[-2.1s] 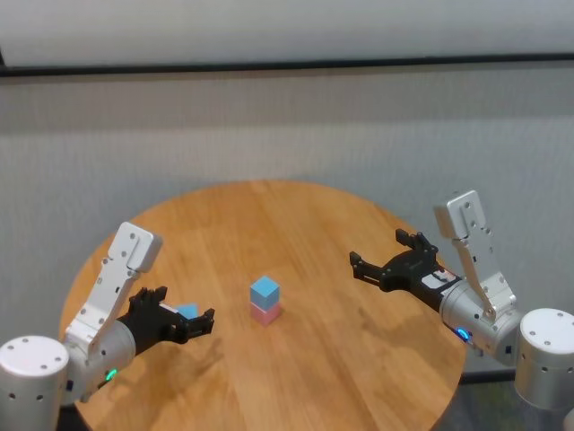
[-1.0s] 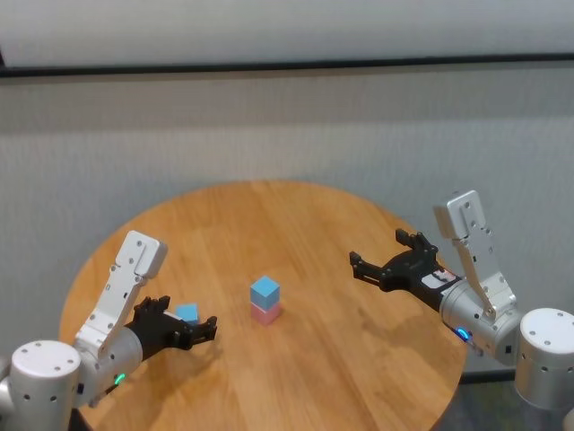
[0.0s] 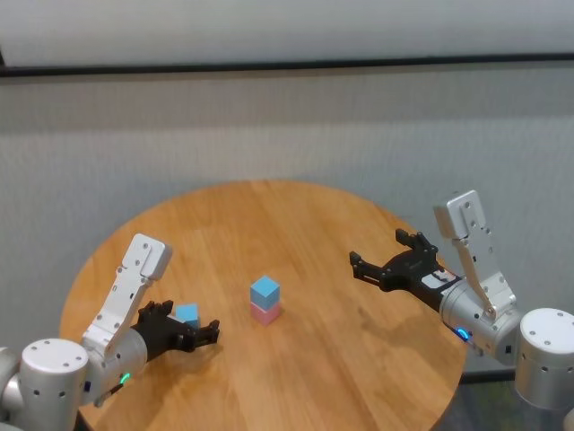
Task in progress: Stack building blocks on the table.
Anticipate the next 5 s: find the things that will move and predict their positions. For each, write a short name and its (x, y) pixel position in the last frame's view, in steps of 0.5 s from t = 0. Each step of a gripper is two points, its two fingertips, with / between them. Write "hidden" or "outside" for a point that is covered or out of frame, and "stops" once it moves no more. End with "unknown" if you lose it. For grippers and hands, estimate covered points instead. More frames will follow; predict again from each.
light blue cube: (187, 318) (187, 318) (187, 318) (187, 318) (189, 318) (191, 320) (188, 312) (197, 291) (215, 265) (234, 260) (245, 257)
robot's left gripper: (170, 299)/(213, 318) (171, 299)/(214, 318) (172, 298)/(214, 317) (174, 299)/(215, 317) (180, 301)/(211, 314) (184, 303)/(208, 314) (182, 297)/(206, 308) (184, 268)/(208, 281) (207, 243)/(231, 258) (237, 239)/(259, 256) (248, 235)/(269, 253)

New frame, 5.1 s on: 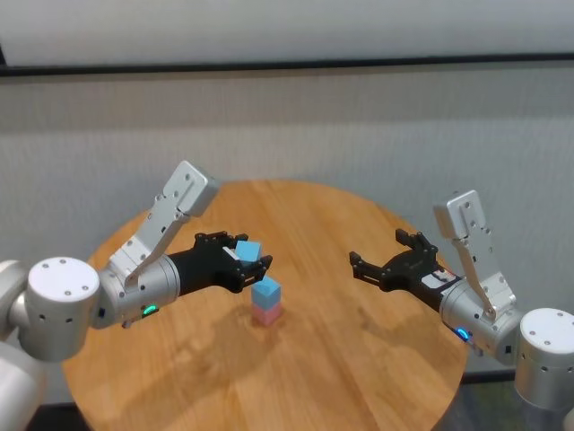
light blue cube: (248, 257) (259, 262) (270, 267) (274, 271) (276, 273) (274, 274) (271, 274) (270, 274) stops
robot's left gripper: (249, 234)/(270, 253) (259, 237)/(279, 257) (274, 242)/(291, 264) (280, 246)/(297, 268) (281, 248)/(298, 269) (278, 250)/(295, 270) (275, 251)/(291, 270) (274, 250)/(291, 269) (272, 249)/(289, 268) stops

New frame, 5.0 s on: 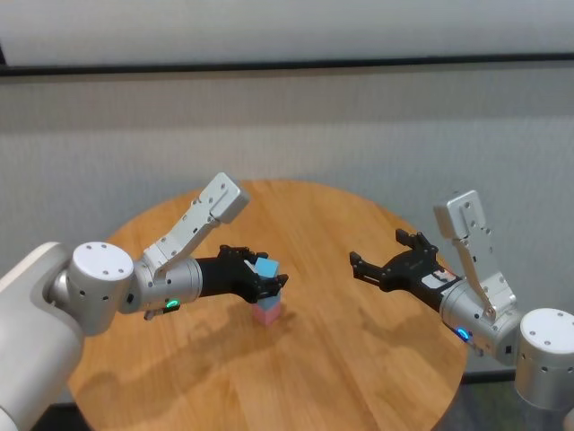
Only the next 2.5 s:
robot's left gripper: (269, 250)/(287, 269) (267, 247)/(291, 273) (257, 225)/(289, 257) (218, 199)/(255, 230) (183, 203)/(223, 233) (181, 205)/(221, 236)

